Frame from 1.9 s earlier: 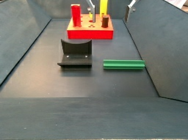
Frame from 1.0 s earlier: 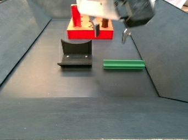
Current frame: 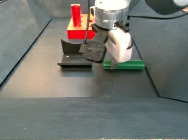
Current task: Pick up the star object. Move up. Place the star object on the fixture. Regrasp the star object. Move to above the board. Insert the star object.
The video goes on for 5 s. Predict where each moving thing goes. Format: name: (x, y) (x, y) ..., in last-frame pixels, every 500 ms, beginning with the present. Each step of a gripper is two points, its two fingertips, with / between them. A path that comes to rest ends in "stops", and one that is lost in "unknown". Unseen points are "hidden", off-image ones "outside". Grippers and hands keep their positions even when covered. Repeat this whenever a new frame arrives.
green star-shaped peg: (124, 65) (124, 65) (124, 65) (124, 65) (125, 66) (125, 67) (126, 59) (128, 50) (133, 34) (129, 21) (112, 20)
gripper: (103, 54)/(112, 67) (105, 56)/(110, 70) (107, 60)/(111, 75) (110, 63)/(113, 72) (111, 65)/(113, 72) (111, 66)/(113, 72) (112, 59)/(114, 66) (113, 49)/(115, 56) (115, 34)/(118, 40) (112, 23)/(117, 28) (96, 23)/(103, 28)

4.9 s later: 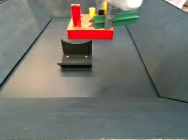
green star-shaped peg: (116, 20) (98, 20) (85, 18) (75, 12) (74, 13) (75, 23) hidden hidden (76, 44) stops
gripper: (100, 23)/(106, 28) (86, 24)/(94, 28) (73, 23)/(84, 26) (67, 18)/(79, 20) (68, 18)/(80, 18) (70, 24)/(82, 24) (72, 43)/(82, 43) (71, 55)/(81, 55) (64, 54)/(85, 54) (61, 40)/(84, 40) (59, 28)/(84, 28)

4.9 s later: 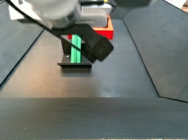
gripper: (59, 31)/(84, 30) (58, 7)/(83, 6) outside outside outside outside outside outside (63, 6)/(87, 4) (64, 24)/(87, 23) (66, 37)/(87, 36)

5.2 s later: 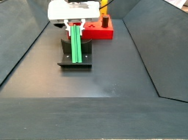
green star-shaped peg: (76, 44) (71, 31) (67, 15) (63, 4) hidden hidden hidden hidden (105, 1) (104, 2) (105, 4)
gripper: (72, 37)/(81, 37) (67, 24)/(77, 23) (61, 8)/(72, 6) outside outside outside outside outside outside outside outside

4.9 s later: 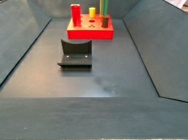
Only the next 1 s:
green star-shaped peg: (105, 4) (105, 5) (105, 9)
gripper: outside outside outside/(108, 0)

